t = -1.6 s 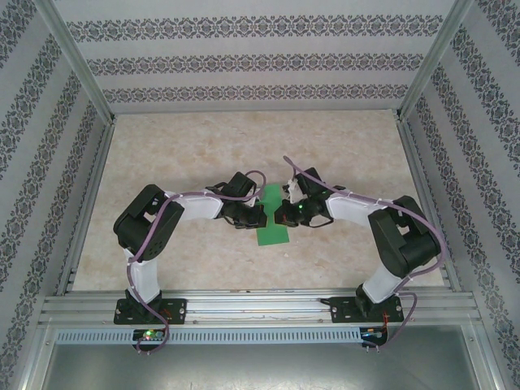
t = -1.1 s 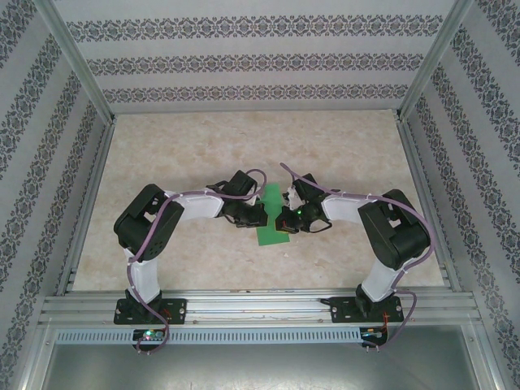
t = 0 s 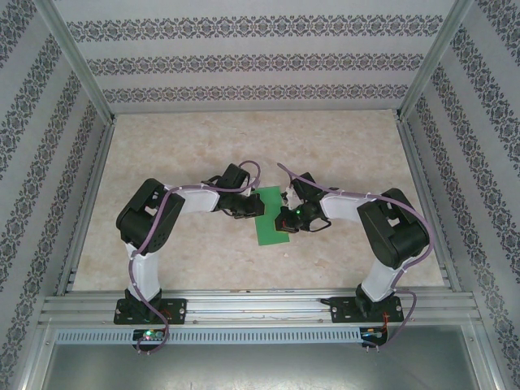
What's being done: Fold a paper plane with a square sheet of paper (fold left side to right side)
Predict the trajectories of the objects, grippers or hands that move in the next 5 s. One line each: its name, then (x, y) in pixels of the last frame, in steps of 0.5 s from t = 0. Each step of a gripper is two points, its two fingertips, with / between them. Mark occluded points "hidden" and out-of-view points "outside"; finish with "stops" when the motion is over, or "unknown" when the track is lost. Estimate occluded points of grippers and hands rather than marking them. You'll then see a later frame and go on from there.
robot's left gripper: (262, 213)/(264, 213) (257, 207)/(259, 207) (251, 192)/(253, 191) (248, 187)/(249, 187) (258, 192)/(260, 192) (258, 195)/(259, 194) (250, 185)/(252, 184) (259, 198)/(260, 197) (259, 214)/(261, 214) stops
robot's right gripper: (277, 230)/(277, 230) (277, 230)/(277, 230) (277, 230)/(277, 230) (277, 230)/(277, 230) (277, 230)/(277, 230) (277, 230)/(277, 230) (277, 230)/(277, 230) (276, 230)/(276, 230) (276, 230)/(276, 230) (275, 220)/(281, 221) (284, 231)/(293, 234)

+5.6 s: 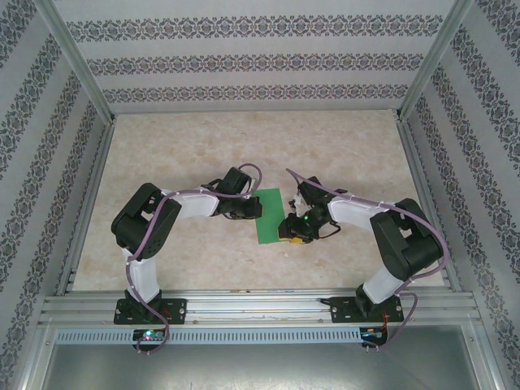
robot's left gripper: (259, 214)/(261, 214) (259, 214)/(261, 214) (259, 214)/(261, 214) (259, 214)/(261, 214) (259, 214)/(261, 214) (259, 214)/(261, 214) (260, 215)/(262, 215) (261, 211)/(262, 211) (259, 225)/(261, 225) stops
robot's right gripper: (280, 238)/(290, 241) (278, 236)/(288, 238) (275, 229)/(285, 231) (277, 232)/(287, 235) (277, 233)/(288, 236) (277, 234)/(288, 237) (279, 230)/(292, 233) (286, 226)/(299, 230) (285, 226)/(297, 230) (278, 234)/(291, 237) (276, 237)/(289, 240)

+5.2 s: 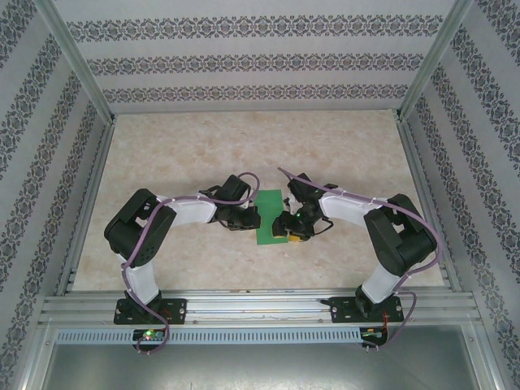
robot's left gripper: (258, 227)/(259, 227) (258, 227)/(259, 227) (258, 227)/(259, 227) (258, 227)/(259, 227) (258, 227)/(259, 226) (253, 220)/(258, 220) (262, 223)/(275, 233) (270, 230)/(286, 249) (271, 231)/(278, 240) (275, 239)/(275, 239) (269, 237)/(270, 237)
robot's right gripper: (275, 237)/(288, 240) (274, 236)/(287, 239) (269, 231)/(282, 234) (270, 214)/(281, 219) (274, 211)/(281, 215) (279, 211)/(279, 211) (279, 212)/(279, 212) (279, 212)/(279, 212) (279, 209)/(279, 210) (277, 203)/(282, 206) (299, 207)/(303, 209)

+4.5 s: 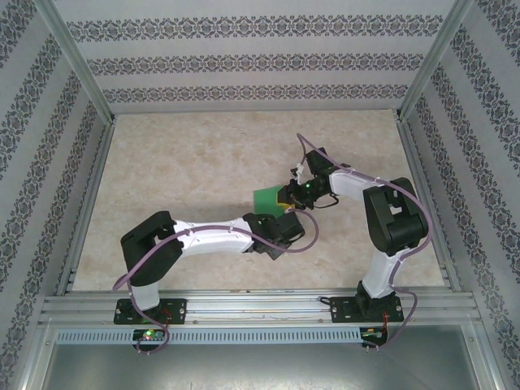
robot's left gripper: (275, 239)/(275, 239) (269, 237)/(270, 237) (270, 234)/(271, 234) (270, 233)/(270, 233) (264, 232)/(265, 232) (261, 232)/(261, 233) (262, 228)/(262, 228) stops
robot's right gripper: (277, 203)/(282, 206) (298, 206)/(303, 209) (286, 240)/(286, 240) (281, 243)/(281, 243) stops

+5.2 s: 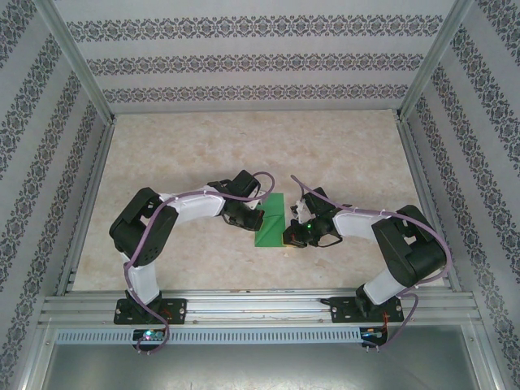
robot's left gripper: (258, 227)/(258, 227) (258, 228)/(259, 228) (258, 228)/(259, 228) (258, 228)/(259, 228) (258, 228)/(259, 228) (258, 228)/(259, 228) (258, 228)/(259, 228) (253, 219)/(259, 221) (260, 235)/(263, 235) (263, 238)/(266, 237) (261, 240)/(263, 240)
robot's right gripper: (283, 244)/(283, 244) (283, 244)/(283, 244) (282, 234)/(282, 234) (268, 226)/(268, 226) (266, 225)/(266, 225) (268, 227)/(268, 228) stops

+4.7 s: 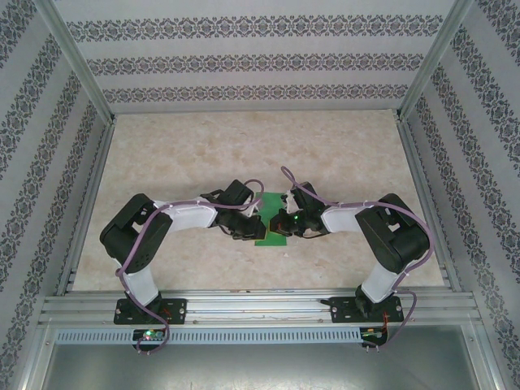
robot's right gripper: (269, 230)/(269, 230) (269, 230)/(269, 230) (269, 229)/(269, 229) (263, 230)/(264, 230) (266, 232)/(267, 232) (269, 231)/(270, 231) (279, 223)/(279, 223) (285, 217)/(285, 217) (294, 207)/(294, 207) (278, 220)/(279, 220) (280, 222)/(280, 222)

